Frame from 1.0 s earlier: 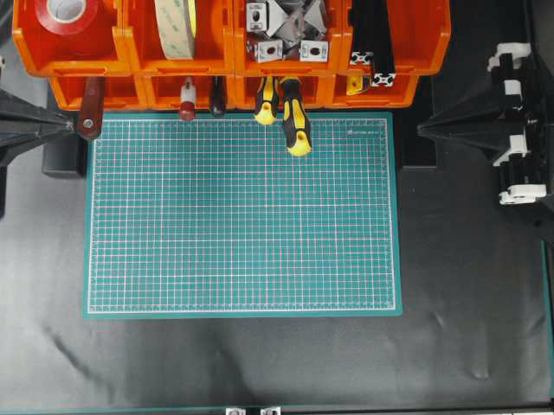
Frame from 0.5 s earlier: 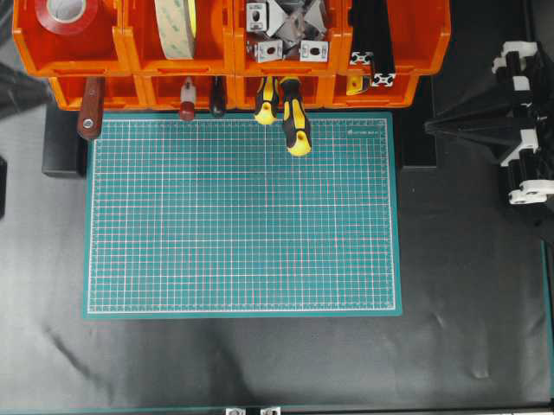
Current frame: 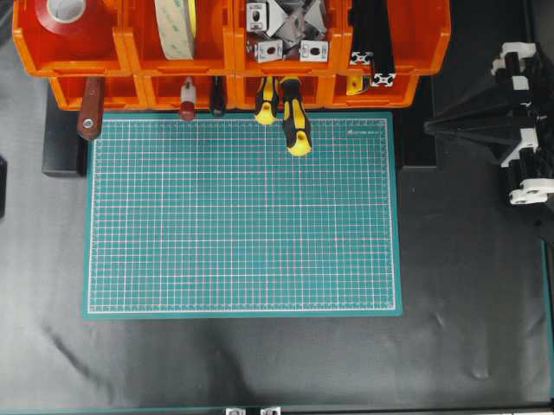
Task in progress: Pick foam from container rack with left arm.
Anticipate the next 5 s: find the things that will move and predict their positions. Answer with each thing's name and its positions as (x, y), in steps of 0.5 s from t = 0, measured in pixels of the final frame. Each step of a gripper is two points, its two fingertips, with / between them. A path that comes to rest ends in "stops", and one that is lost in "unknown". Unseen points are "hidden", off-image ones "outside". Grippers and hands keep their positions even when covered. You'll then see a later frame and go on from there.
roll of foam tape: (176, 17) (176, 17) (176, 17) (176, 17) (176, 17) (184, 18) (199, 19) (209, 85) (220, 186) (225, 225) (234, 243)
robot's left gripper: outside outside outside outside outside outside outside (198, 83)/(197, 102) (217, 258)/(214, 285) (224, 265)/(220, 290) (228, 243)/(224, 279)
robot's right gripper: (431, 111)/(430, 101) (438, 111)/(437, 101) (445, 121)/(442, 110) (448, 138)/(445, 127) stops

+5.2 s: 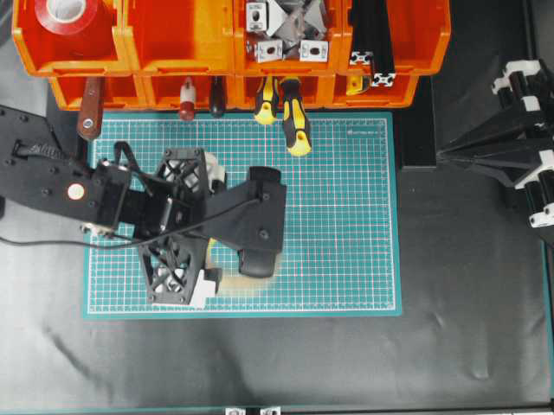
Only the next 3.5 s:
roll of foam tape: (241, 255) (261, 312) stops
robot's left gripper: (227, 209)/(221, 278) (214, 202)/(208, 272) (201, 196)/(196, 267) (143, 173)/(133, 254) (46, 115)/(23, 201) (8, 109)/outside (15, 105)/outside (18, 107)/outside
robot's right gripper: (449, 139)/(446, 128) (448, 138)/(445, 127) (449, 139)/(446, 128) (449, 138)/(445, 127) (450, 138)/(446, 127) (464, 128)/(461, 117) stops

